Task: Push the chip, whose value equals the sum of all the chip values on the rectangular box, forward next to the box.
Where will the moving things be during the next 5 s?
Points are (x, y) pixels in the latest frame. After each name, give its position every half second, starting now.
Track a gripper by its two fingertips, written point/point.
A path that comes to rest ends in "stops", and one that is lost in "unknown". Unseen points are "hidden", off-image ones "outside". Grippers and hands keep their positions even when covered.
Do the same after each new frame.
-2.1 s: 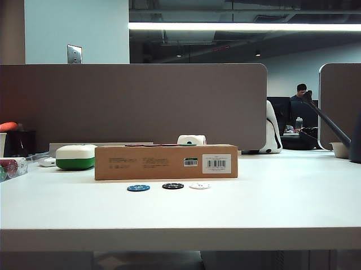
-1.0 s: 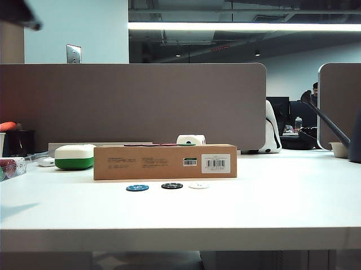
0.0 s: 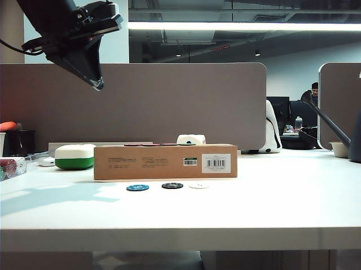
blue poker chip: (138, 188) (138, 188) (138, 188) (138, 188) (139, 187) (143, 186) (152, 184) (155, 183) stops
robot's right gripper: outside outside (210, 81)/(210, 81) (131, 175)/(131, 175) (139, 191)/(139, 191) (134, 188)/(134, 188) (141, 186)/(141, 186) (149, 185)/(149, 185) (153, 171)/(153, 171) (160, 174)/(160, 174) (156, 175)/(156, 175)

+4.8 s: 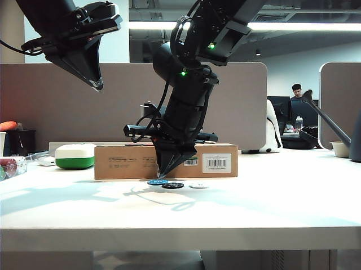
robot's left gripper: (102, 88)/(102, 88) (102, 88)/(102, 88) (102, 88)/(102, 88) (102, 88)/(102, 88) (102, 88)/(102, 88) (102, 88)/(102, 88) (102, 87)/(102, 87) outside outside outside outside
robot's right gripper: (159, 175)/(159, 175) (154, 184)/(154, 184) (162, 182)/(162, 182) (161, 181)/(161, 181) (165, 133)/(165, 133) (194, 83)/(194, 83) (287, 103)/(287, 103) (316, 134)/(316, 134) stops

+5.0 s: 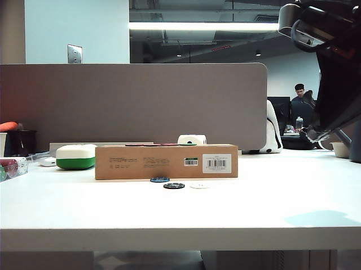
robot's right gripper: (315, 133)/(315, 133) (315, 133)/(315, 133) (315, 133)/(315, 133) (315, 133)/(315, 133) (316, 127)/(316, 127) outside outside outside outside outside outside

